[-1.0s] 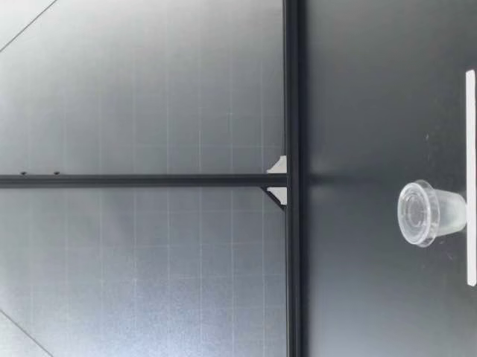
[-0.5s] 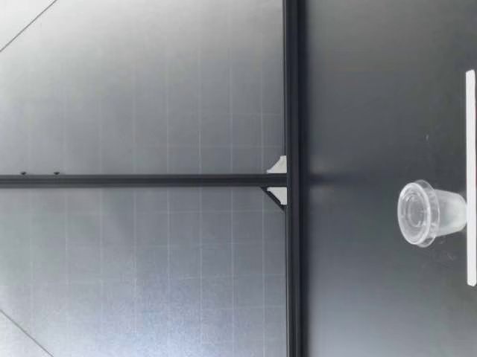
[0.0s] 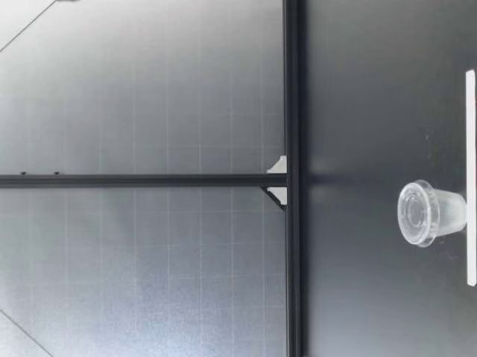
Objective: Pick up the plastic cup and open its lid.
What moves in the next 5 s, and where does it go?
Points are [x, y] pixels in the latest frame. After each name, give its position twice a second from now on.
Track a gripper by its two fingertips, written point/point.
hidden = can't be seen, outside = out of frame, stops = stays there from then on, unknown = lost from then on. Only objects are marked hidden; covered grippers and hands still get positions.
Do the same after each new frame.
clear plastic cup with lid: [431, 213] [431, 213] [431, 213] [431, 213] [431, 212] [428, 212] [428, 211] [431, 209] [422, 208] [395, 206] [358, 203]
robot's left gripper: outside [342, 303]/[386, 333] [380, 258]/[428, 274] [398, 239]/[448, 252] [409, 223]/[460, 233] [413, 218]/[465, 227] [412, 215]/[464, 224] [417, 205]/[470, 213] [423, 204]/[462, 209] [428, 205]/[462, 211] [346, 212]/[367, 218]
robot's right gripper: outside [116, 51]/[116, 51] [177, 99]/[177, 99] [245, 160]/[245, 160] [328, 190]/[328, 190] [371, 186]/[371, 186] [389, 175]/[389, 175] [393, 183]/[393, 183] [408, 182]/[408, 182] [423, 154]/[423, 154] [146, 155]/[146, 155]

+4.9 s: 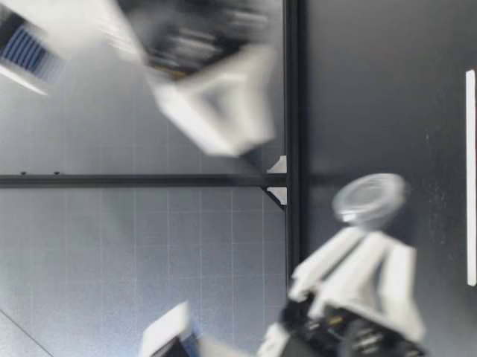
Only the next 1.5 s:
clear plastic cup with lid: [373, 205] [298, 199] [223, 194] [148, 188]
robot's left gripper: [377, 212]/[404, 218] [258, 211]/[254, 223] [186, 199]/[166, 216] [185, 185]/[164, 199]
robot's right gripper: [232, 166]/[232, 166] [95, 94]/[85, 100] [155, 82]/[76, 90] [159, 115]/[71, 113]

